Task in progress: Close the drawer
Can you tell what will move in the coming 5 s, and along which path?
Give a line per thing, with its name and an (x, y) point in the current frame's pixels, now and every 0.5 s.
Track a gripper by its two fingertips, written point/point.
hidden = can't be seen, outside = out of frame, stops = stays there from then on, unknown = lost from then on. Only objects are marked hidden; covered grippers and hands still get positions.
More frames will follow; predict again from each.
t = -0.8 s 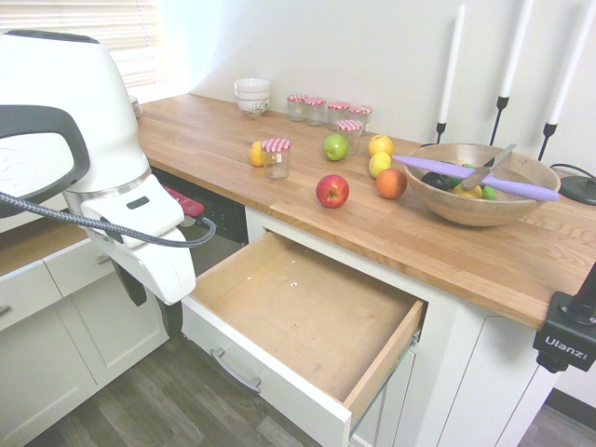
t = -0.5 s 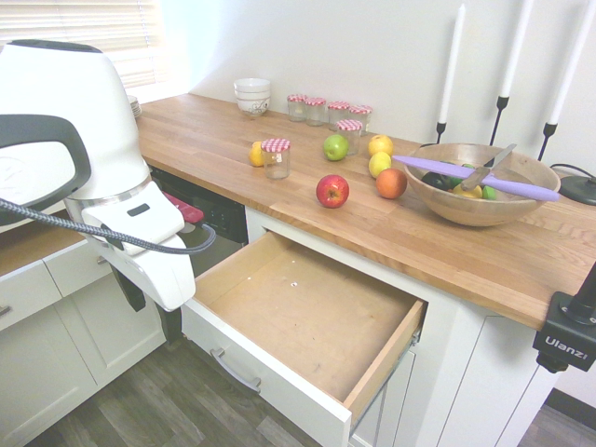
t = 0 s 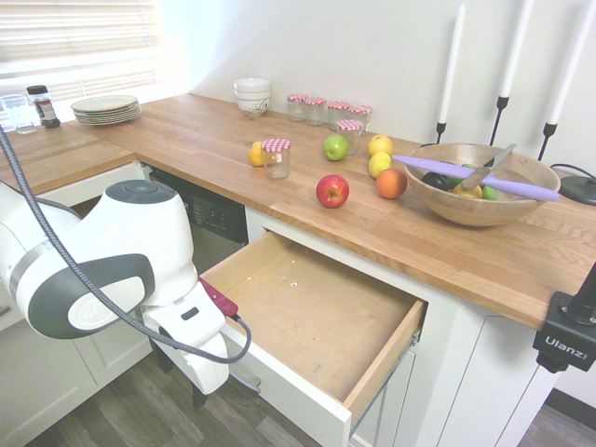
white wooden drawer with metal handle: (302, 330) (302, 330) (302, 330) (302, 330) (302, 330) (306, 327) (315, 321) (325, 312) (332, 304) (336, 299) (337, 297)
gripper: (199, 398)/(169, 367) (213, 421)/(184, 392) (225, 419)/(200, 397) (223, 414)/(209, 401) (224, 405)/(220, 401) (240, 386)/(240, 386) (256, 370)/(256, 370) (272, 344)/(272, 344) (288, 325)/(288, 325) (294, 312)/(294, 312) (300, 285)/(300, 285)

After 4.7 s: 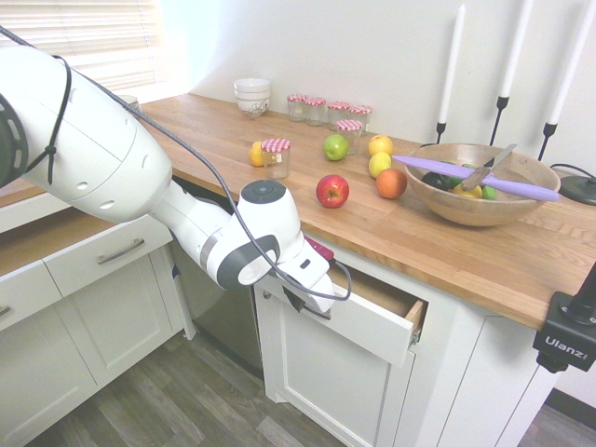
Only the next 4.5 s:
white wooden drawer with metal handle: (337, 297) (337, 297) (337, 297) (337, 297) (339, 295) (341, 292) (343, 288) stops
gripper: (298, 303)/(298, 303) (296, 289)/(296, 289) (294, 299)/(294, 299) (304, 325)/(304, 325) (308, 317)/(308, 317) (318, 305)/(318, 305) (320, 300)/(320, 300) (322, 293)/(322, 293) (302, 293)/(302, 293) (257, 321)/(257, 321)

